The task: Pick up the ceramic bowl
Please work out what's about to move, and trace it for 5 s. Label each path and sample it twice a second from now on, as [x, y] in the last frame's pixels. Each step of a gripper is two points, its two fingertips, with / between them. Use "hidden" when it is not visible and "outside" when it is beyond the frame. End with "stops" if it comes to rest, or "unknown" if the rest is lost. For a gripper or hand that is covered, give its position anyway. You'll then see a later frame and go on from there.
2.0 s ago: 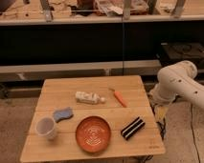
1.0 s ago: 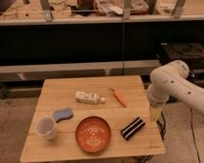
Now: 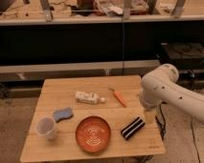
robot's right gripper: [148, 120]/[139, 97] [145, 122]/[133, 99] [141, 123]/[126, 102] [139, 123]/[122, 104] [136, 123]/[117, 106] [134, 123]/[114, 107] [132, 123]/[111, 109] [129, 123]/[108, 112] [127, 125]/[105, 115] [126, 127]/[103, 118] [124, 128]/[102, 120]

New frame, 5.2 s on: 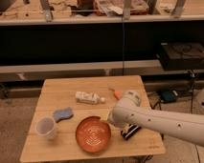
robot's right gripper: [123, 129]/[101, 120] [122, 131]/[100, 121] [120, 133]/[99, 123] [119, 134]/[98, 124] [118, 135]/[98, 125] [118, 136]/[97, 126] [118, 136]/[97, 126] [118, 137]/[97, 127] [115, 136]/[99, 129] [112, 135]/[102, 130] [108, 134]/[105, 132]

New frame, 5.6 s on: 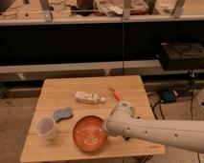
red-brown ceramic bowl: [91, 134] [91, 134] [91, 134] [91, 134] [91, 134] [91, 134] [91, 134] [90, 132] [89, 129] [89, 127] [90, 126]
robot's right gripper: [110, 133]/[102, 130] [114, 135]/[93, 128] [114, 134]/[91, 128] [116, 134]/[94, 129] [115, 134]/[93, 129] [113, 132]/[91, 128] [112, 131]/[91, 126] [106, 131]/[93, 128] [102, 130]/[100, 129] [104, 129]/[102, 128] [104, 126]/[103, 126]

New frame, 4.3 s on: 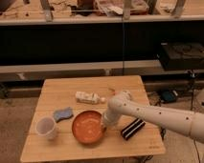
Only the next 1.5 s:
robot's right gripper: [103, 129]/[102, 129] [103, 127]/[102, 127] [104, 125]/[103, 125] [104, 124]/[103, 123]

